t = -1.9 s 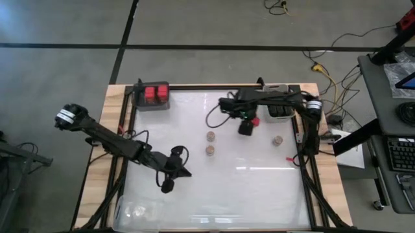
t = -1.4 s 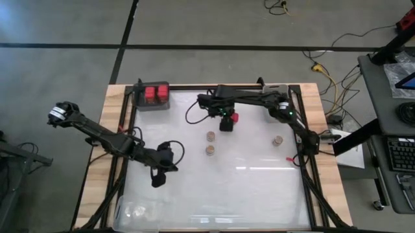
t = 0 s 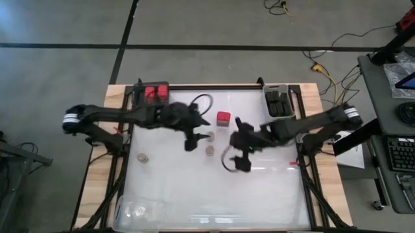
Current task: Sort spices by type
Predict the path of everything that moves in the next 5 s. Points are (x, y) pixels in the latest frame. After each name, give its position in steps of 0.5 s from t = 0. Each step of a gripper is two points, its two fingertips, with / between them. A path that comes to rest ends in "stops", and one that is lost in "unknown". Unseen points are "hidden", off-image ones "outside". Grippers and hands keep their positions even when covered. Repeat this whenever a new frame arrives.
red-lidded spice tin: (223, 119) (223, 119) (224, 119) (224, 119) (217, 116) (189, 107) (161, 99) (146, 96) (142, 96) stops
robot's left gripper: (210, 126)/(210, 137) (222, 112)/(222, 123) (226, 109)/(225, 122) (226, 111)/(225, 122) (224, 112)/(224, 119) (207, 103)/(208, 110) (153, 90)/(160, 95) (132, 91)/(141, 92) (135, 89)/(143, 90) (137, 86)/(145, 87) (138, 86)/(146, 88)
robot's right gripper: (230, 157)/(232, 142) (238, 169)/(240, 153) (241, 168)/(243, 153) (241, 168)/(243, 153) (241, 170)/(244, 155) (241, 170)/(244, 154) (243, 173)/(244, 156) (244, 175)/(244, 158) (247, 181)/(247, 164) stops

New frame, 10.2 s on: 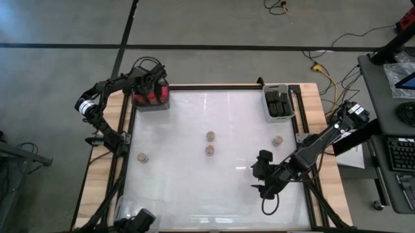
robot's left gripper: (140, 92)/(140, 92) (138, 91)/(138, 91) (138, 95)/(138, 95) (141, 89)/(141, 89) (152, 91)/(152, 91) (151, 94)/(151, 94) (148, 94)/(148, 94) (154, 93)/(154, 93) (155, 94)/(155, 94) (153, 95)/(153, 95) (161, 90)/(161, 90)

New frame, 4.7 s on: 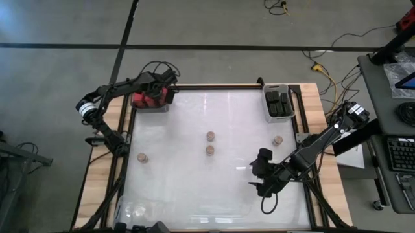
robot's left gripper: (154, 94)/(154, 94) (168, 94)/(168, 94) (180, 138)/(181, 141) (156, 161)/(161, 173) (140, 153)/(144, 166) (142, 149)/(141, 163) (143, 149)/(142, 162) (141, 153)/(141, 165) (142, 155)/(143, 164) (143, 156)/(143, 163) (152, 170)/(150, 177)
robot's right gripper: (249, 182)/(250, 165) (247, 181)/(248, 164) (242, 178)/(244, 161) (232, 184)/(233, 167) (227, 190)/(228, 173) (227, 192)/(228, 174) (227, 192)/(227, 174) (227, 192)/(228, 174) (227, 191)/(228, 174) (227, 191)/(228, 174) (227, 188)/(228, 171)

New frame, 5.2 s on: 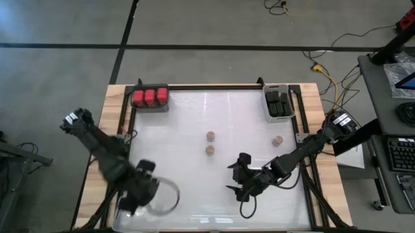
robot's left gripper: (146, 186)/(143, 194) (149, 212)/(143, 218) (148, 207)/(141, 210) (151, 208)/(143, 210) (155, 211)/(147, 211) (155, 208)/(146, 207) (156, 209)/(146, 211) (154, 210)/(143, 217) (150, 204)/(144, 216) (140, 211)/(138, 218) (143, 220)/(143, 221)

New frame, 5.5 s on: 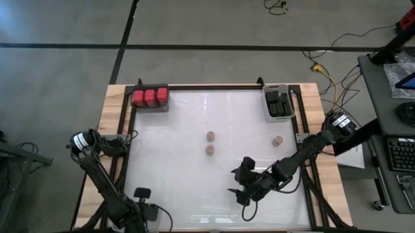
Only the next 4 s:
robot's left gripper: (144, 214)/(143, 215) (142, 210)/(142, 210) (139, 203)/(139, 203) (139, 196)/(139, 197) (137, 195)/(137, 196) (155, 205)/(155, 205) (161, 199)/(161, 199) (159, 194)/(159, 194) (177, 174)/(177, 174)
robot's right gripper: (228, 189)/(231, 172) (228, 189)/(231, 172) (228, 189)/(231, 173) (228, 189)/(231, 173) (228, 189)/(231, 173) (228, 189)/(231, 173) (228, 189)/(232, 173) (228, 188)/(231, 173) (223, 173)/(227, 157)

